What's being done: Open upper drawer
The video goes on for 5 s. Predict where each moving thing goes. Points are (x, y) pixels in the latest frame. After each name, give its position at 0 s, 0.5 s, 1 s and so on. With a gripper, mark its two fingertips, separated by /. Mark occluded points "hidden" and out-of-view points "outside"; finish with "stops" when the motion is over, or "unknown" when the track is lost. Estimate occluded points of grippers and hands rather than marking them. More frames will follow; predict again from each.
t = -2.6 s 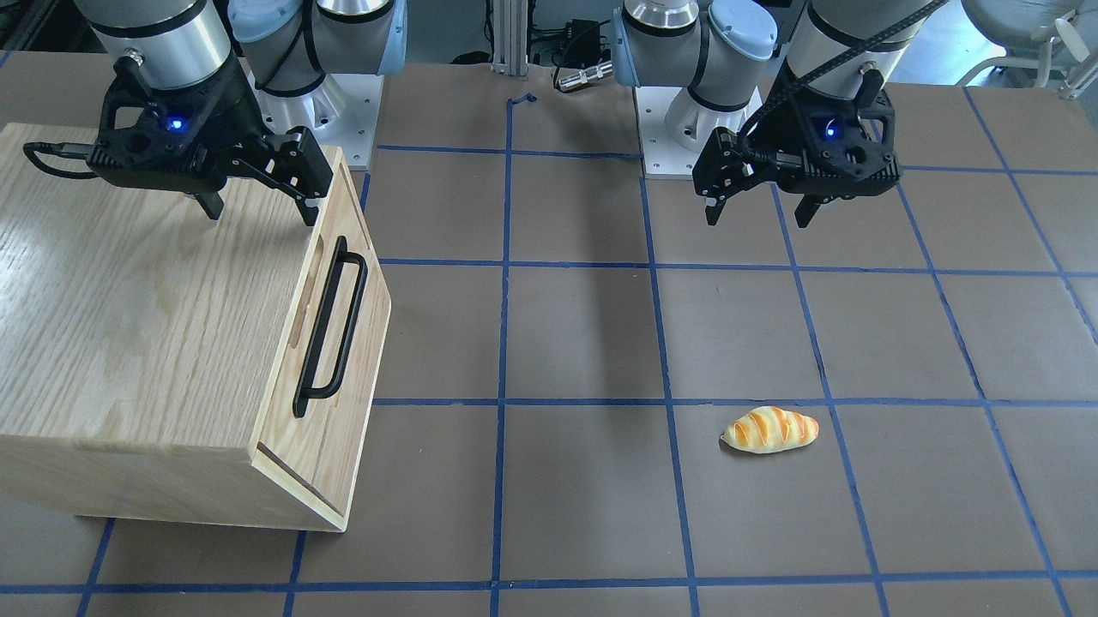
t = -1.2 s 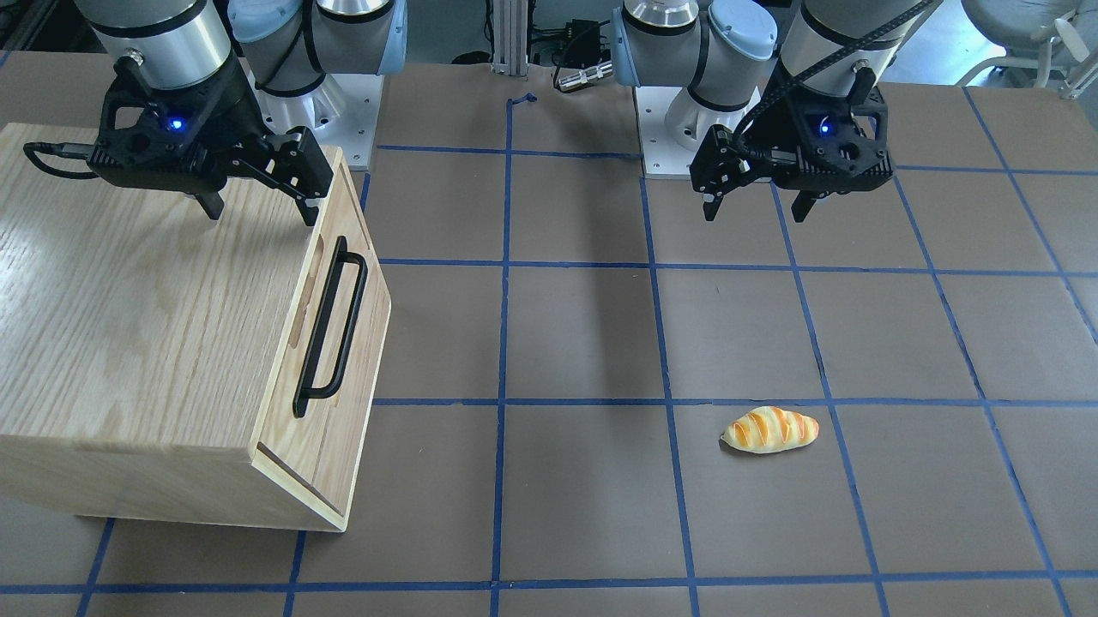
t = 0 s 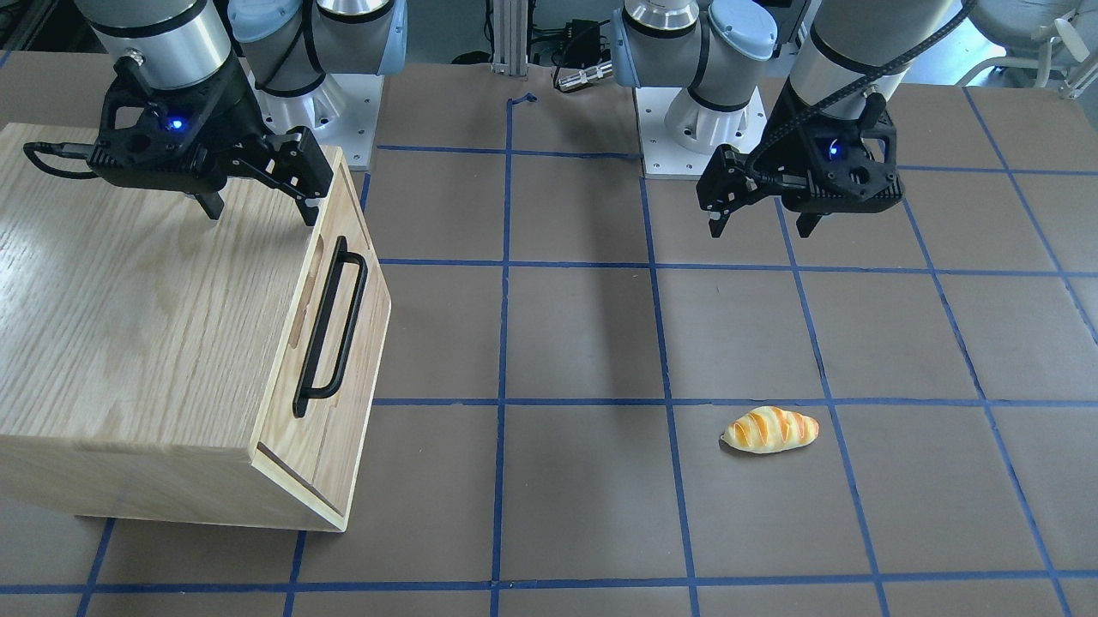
robot's left gripper: (795, 232)/(716, 232) (784, 269)/(706, 271) (728, 300)/(649, 298) (602, 318)/(522, 312) (495, 323)/(417, 316) (453, 329)/(374, 324) (433, 325)/(354, 320) (425, 321)/(345, 316) (417, 319)/(338, 313) (419, 323)/(341, 318) (427, 327)/(349, 323)

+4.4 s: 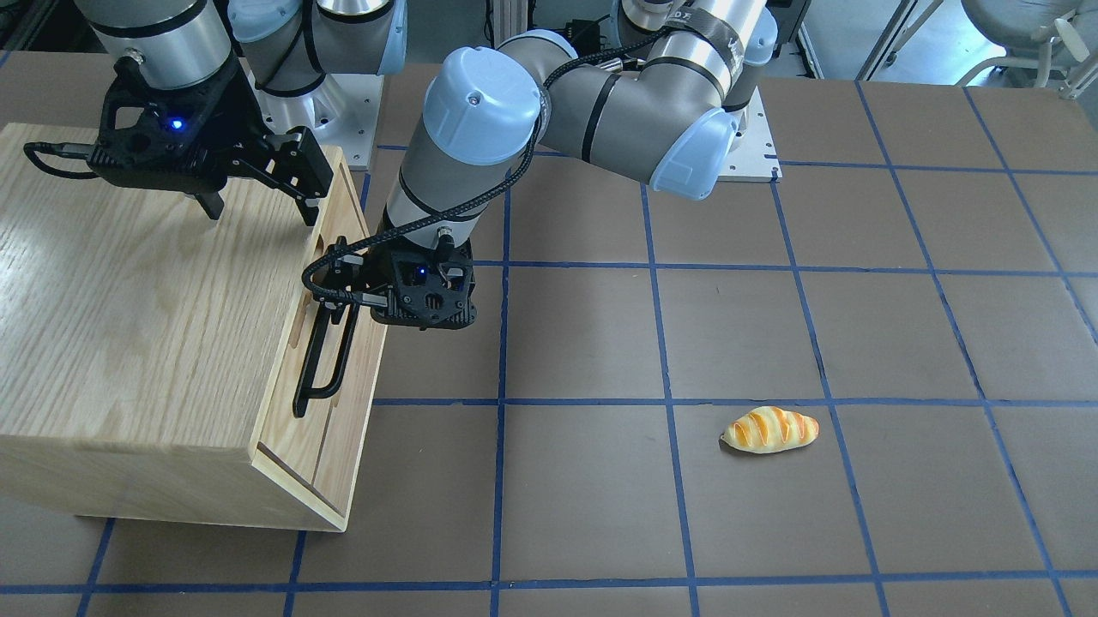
wooden upper drawer with black handle: (192, 333) (194, 333) (198, 333) (202, 333) (214, 333) (226, 334) (249, 334) (281, 335) (319, 336) (355, 338) (382, 340)
robot's left gripper: (418, 322)/(339, 316) (424, 325)/(346, 320) (428, 333)/(348, 329) (432, 339)/(352, 336) (444, 344)/(363, 342) (453, 348)/(372, 346) (479, 363)/(399, 361) (510, 372)/(430, 372) (547, 380)/(467, 381) (578, 388)/(499, 390) (606, 393)/(526, 395)

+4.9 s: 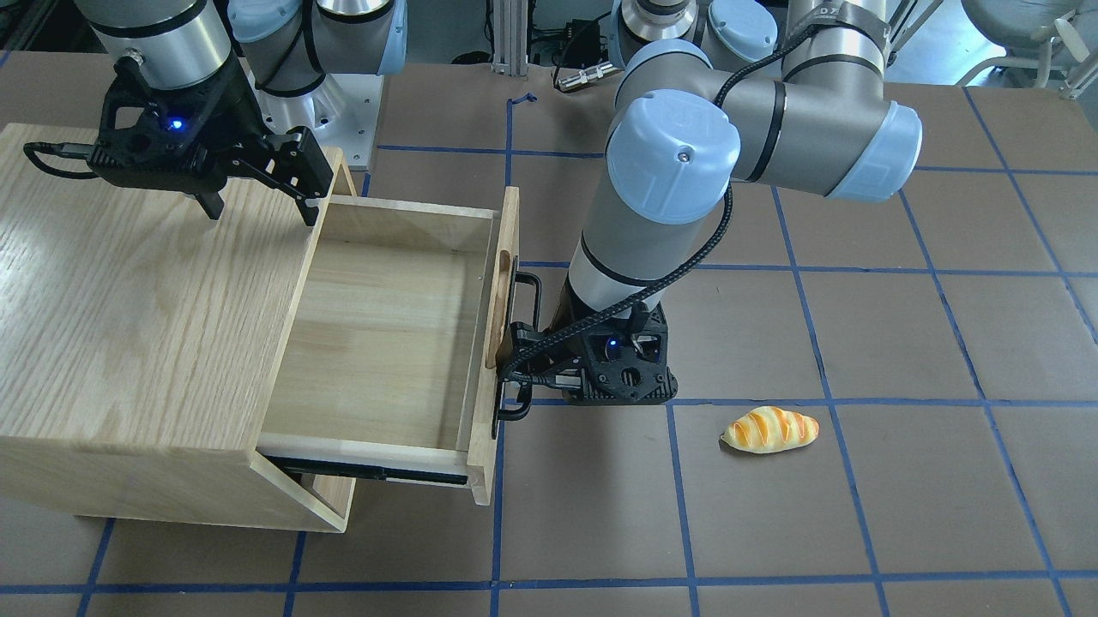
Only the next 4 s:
wooden upper drawer with black handle: (379, 339) (395, 341) stops
robot's left gripper: (602, 392)/(522, 394) (618, 395)/(539, 398) (627, 395)/(548, 398) (633, 378)/(552, 381) (683, 363)/(597, 367) (824, 333)/(734, 331) (869, 273)/(778, 274) (817, 257)/(727, 253) (789, 248)/(704, 241)

